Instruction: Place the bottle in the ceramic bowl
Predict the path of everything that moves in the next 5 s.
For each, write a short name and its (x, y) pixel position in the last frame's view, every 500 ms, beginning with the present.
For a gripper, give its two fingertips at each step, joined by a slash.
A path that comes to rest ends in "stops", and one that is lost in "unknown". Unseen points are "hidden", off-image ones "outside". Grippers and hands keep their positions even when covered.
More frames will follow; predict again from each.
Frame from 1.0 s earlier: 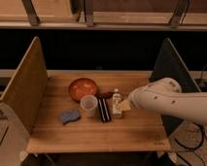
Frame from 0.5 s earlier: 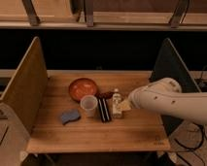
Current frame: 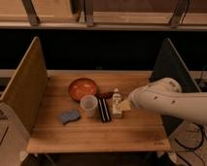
robot's right gripper: (120, 106)/(138, 91) (120, 106)/(138, 91) (120, 106)/(138, 91) (122, 101)/(140, 88) (121, 94)/(140, 84) (112, 99)/(131, 92) (111, 102)/(130, 95) (112, 102)/(131, 98) (110, 102)/(128, 98) (114, 103)/(123, 101) (118, 99)/(119, 99)

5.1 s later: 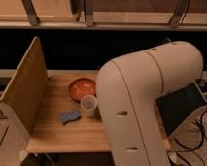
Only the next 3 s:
robot's right gripper: (118, 97)/(120, 97) (115, 83)/(116, 83) (101, 81)/(102, 80) (89, 80)/(90, 79) (83, 78)/(85, 74) (80, 83)/(87, 69) (79, 84)/(89, 67)

